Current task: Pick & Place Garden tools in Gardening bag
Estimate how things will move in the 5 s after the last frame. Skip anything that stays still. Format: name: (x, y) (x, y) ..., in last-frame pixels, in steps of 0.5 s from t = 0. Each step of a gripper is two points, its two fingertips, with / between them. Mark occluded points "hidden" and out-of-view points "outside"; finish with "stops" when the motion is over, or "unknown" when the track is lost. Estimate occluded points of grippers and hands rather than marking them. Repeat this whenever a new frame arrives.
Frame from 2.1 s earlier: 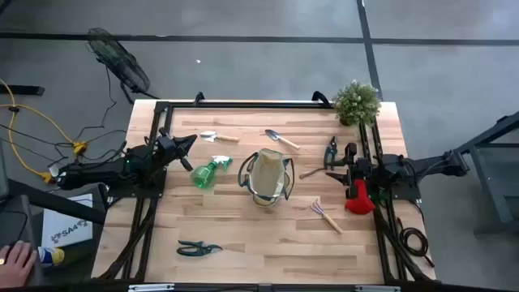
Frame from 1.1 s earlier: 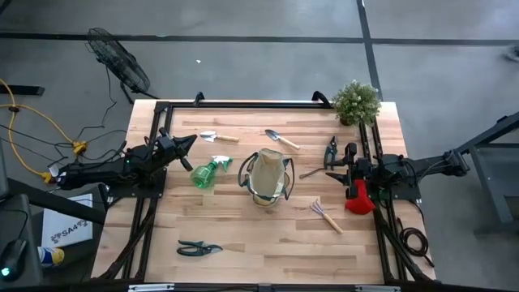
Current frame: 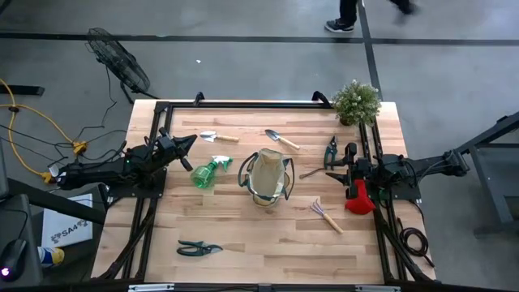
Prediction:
robot's right gripper: (325, 173)/(325, 165) (325, 172)/(325, 164) (326, 164)/(327, 157) (325, 161)/(325, 156) (320, 173)/(321, 167) (315, 179)/(315, 172) (312, 177)/(311, 171) (312, 179)/(310, 173) (312, 176)/(310, 170) (311, 175)/(311, 174) (315, 176)/(315, 176)

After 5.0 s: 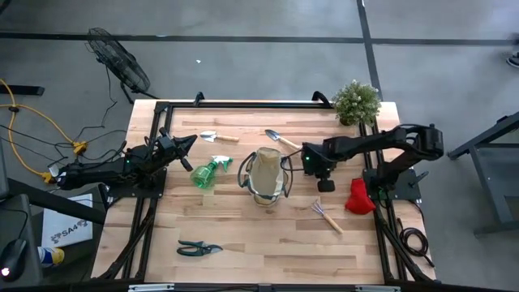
dark pruning shears with strap: (328, 156) (328, 155) (325, 155) (312, 155) (307, 142) (306, 121) (294, 113) (282, 121) (276, 123) (272, 128) (270, 136)
robot's right gripper: (315, 176)/(315, 176) (314, 171)/(314, 171) (313, 161)/(313, 161) (311, 141)/(311, 141) (312, 128)/(312, 128) (307, 100)/(308, 100) (294, 90)/(294, 90) (285, 95)/(285, 95) (278, 100)/(278, 100) (272, 114)/(272, 114) (270, 124)/(270, 124)

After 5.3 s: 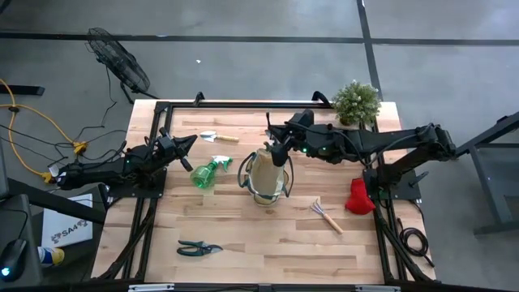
dark pruning shears with strap: (269, 141) (269, 141) (268, 142) (268, 142) (270, 142) (268, 145) (268, 151) (276, 146) (281, 140) (278, 149) (285, 151)
beige gardening bag with green handles: (266, 176) (266, 176) (266, 176) (266, 176) (266, 176) (266, 178) (265, 186) stops
robot's right gripper: (269, 127)/(269, 127) (267, 125)/(267, 125) (266, 127)/(266, 127) (266, 128)/(266, 128) (267, 128)/(267, 128) (262, 136)/(262, 136) (267, 138)/(267, 138) (276, 132)/(276, 132) (279, 128)/(279, 127) (283, 133)/(283, 133) (284, 135)/(284, 135)

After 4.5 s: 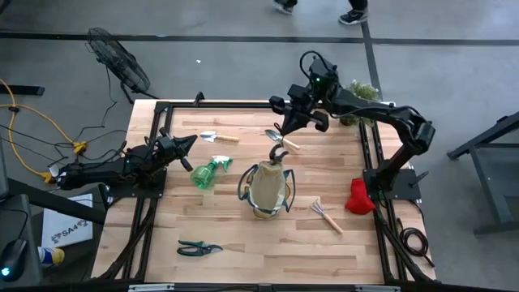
dark pruning shears with strap: (278, 149) (285, 151) (280, 147) (276, 144) (275, 143) (277, 142) (276, 141) (276, 140) (277, 133) (279, 126) (282, 138)
robot's left gripper: (197, 137)/(198, 137) (197, 137)/(198, 137) (197, 137)/(198, 137) (197, 137)/(198, 137) (194, 133)/(194, 133) (196, 135)/(196, 135) (198, 137)/(198, 137) (208, 144)/(208, 144) (231, 151)/(231, 151) (246, 154)/(249, 158) (254, 140)/(257, 145)
robot's right gripper: (283, 133)/(283, 133) (284, 135)/(284, 135) (280, 134)/(280, 134) (275, 129)/(275, 129) (278, 125)/(278, 124) (279, 124)/(279, 124) (278, 123)/(278, 123) (277, 122)/(277, 122) (278, 113)/(278, 113) (280, 106)/(280, 106) (285, 120)/(285, 120)

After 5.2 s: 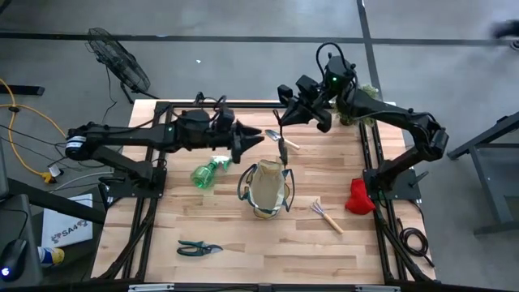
dark pruning shears with strap: (282, 145) (269, 133) (268, 134) (266, 135) (264, 136) (254, 155) (245, 173) (242, 184) (250, 196) (253, 202) (255, 203)
robot's left gripper: (263, 130)/(265, 137) (277, 123)/(280, 130) (277, 125)/(278, 127) (275, 126)/(275, 126) (271, 130)/(272, 130) (265, 147)/(265, 147) (247, 160)/(247, 160) (249, 176)/(249, 176) (260, 189)/(260, 189) (261, 193)/(261, 193) (263, 196)/(263, 196)
robot's right gripper: (281, 123)/(281, 122) (271, 121)/(271, 121) (270, 121)/(270, 121) (270, 122)/(270, 122) (281, 111)/(278, 106) (296, 104)/(294, 100) (301, 100)/(301, 96) (300, 99)/(301, 95) (298, 103)/(299, 98) stops

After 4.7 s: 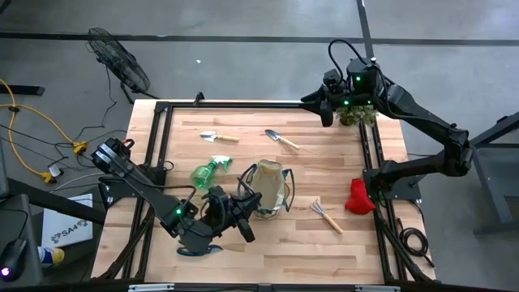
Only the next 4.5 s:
dark pruning shears with strap: (253, 204) (256, 203) (258, 202) (260, 202) (262, 203) (264, 203) (268, 203) (273, 201) (273, 203) (272, 205)
robot's left gripper: (262, 194)/(262, 194) (263, 197)/(263, 197) (266, 194)/(266, 194) (268, 189)/(268, 189) (268, 184)/(268, 184) (271, 192)/(271, 192) (271, 190)/(271, 190) (277, 191)/(277, 191) (278, 195)/(279, 197) (269, 184)/(275, 193)

